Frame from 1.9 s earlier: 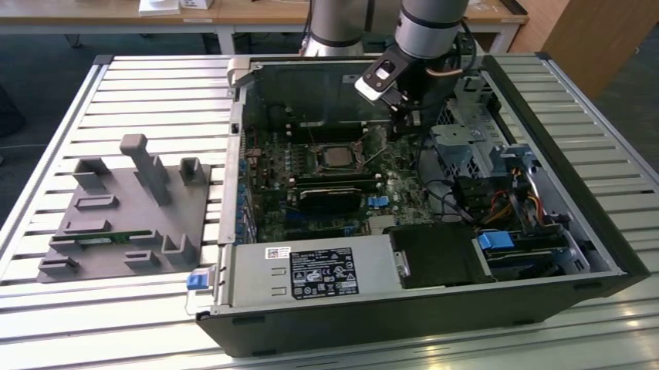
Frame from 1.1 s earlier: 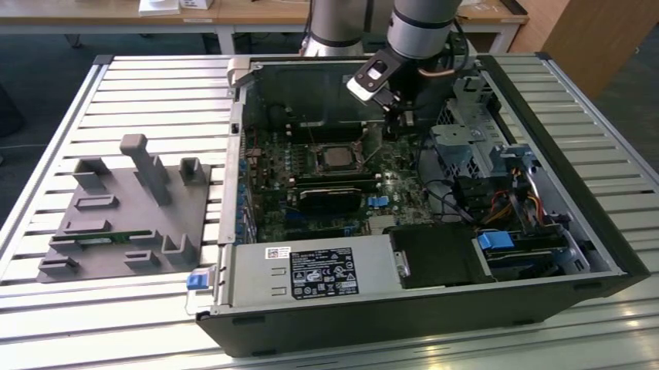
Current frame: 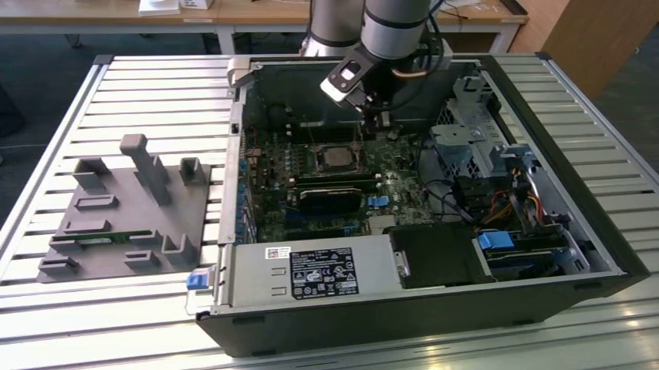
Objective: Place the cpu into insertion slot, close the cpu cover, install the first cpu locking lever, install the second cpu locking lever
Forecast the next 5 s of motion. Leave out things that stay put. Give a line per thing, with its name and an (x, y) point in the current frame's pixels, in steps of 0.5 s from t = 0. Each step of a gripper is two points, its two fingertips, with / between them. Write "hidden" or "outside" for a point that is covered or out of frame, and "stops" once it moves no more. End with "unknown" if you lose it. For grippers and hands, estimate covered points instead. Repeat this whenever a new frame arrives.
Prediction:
first metal CPU locking lever: (361, 146) (357, 146) (355, 148) (352, 150) (349, 153) (346, 156) (344, 159) (341, 162) (340, 165) stops
gripper: (369, 144)/(368, 143) (361, 144)/(361, 144) (359, 146)/(359, 146) (356, 149)/(356, 149) (348, 151)/(348, 151) (345, 154)/(345, 154) (340, 157)/(340, 156) (335, 158)/(335, 158) (332, 159)/(332, 159) stops

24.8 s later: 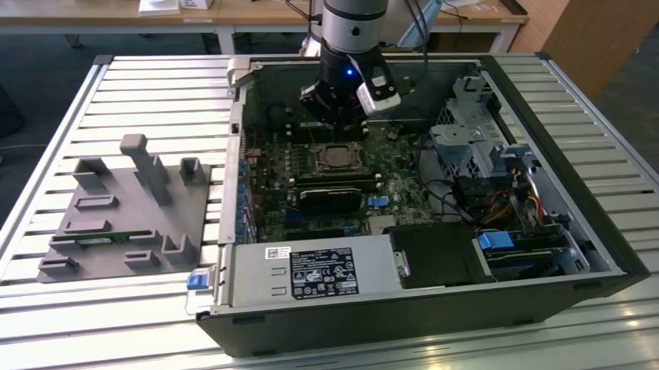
gripper: (337, 144)/(336, 144) (336, 141)/(336, 141) (334, 140)/(334, 140) (329, 140)/(328, 140) (321, 141)/(321, 141) (313, 141)/(313, 141) (306, 141)/(306, 141) (302, 141)/(301, 141) (300, 138)/(299, 138) (298, 133)/(298, 133) (300, 131)/(300, 131)

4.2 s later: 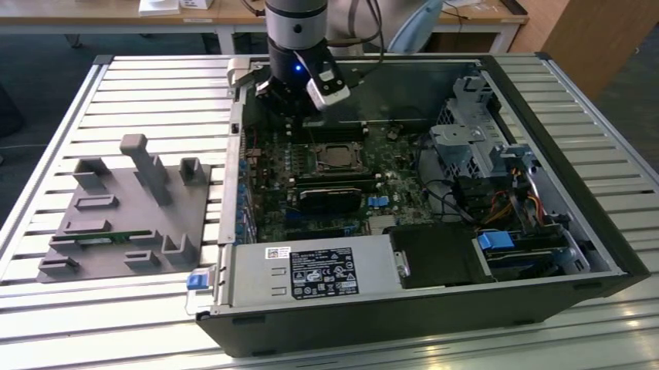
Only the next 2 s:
second metal CPU locking lever: (312, 137) (317, 137) (321, 137) (326, 137) (331, 137)
gripper: (299, 136)/(299, 136) (298, 132)/(298, 132) (303, 131)/(303, 131) (312, 130)/(312, 130) (323, 130)/(323, 130)

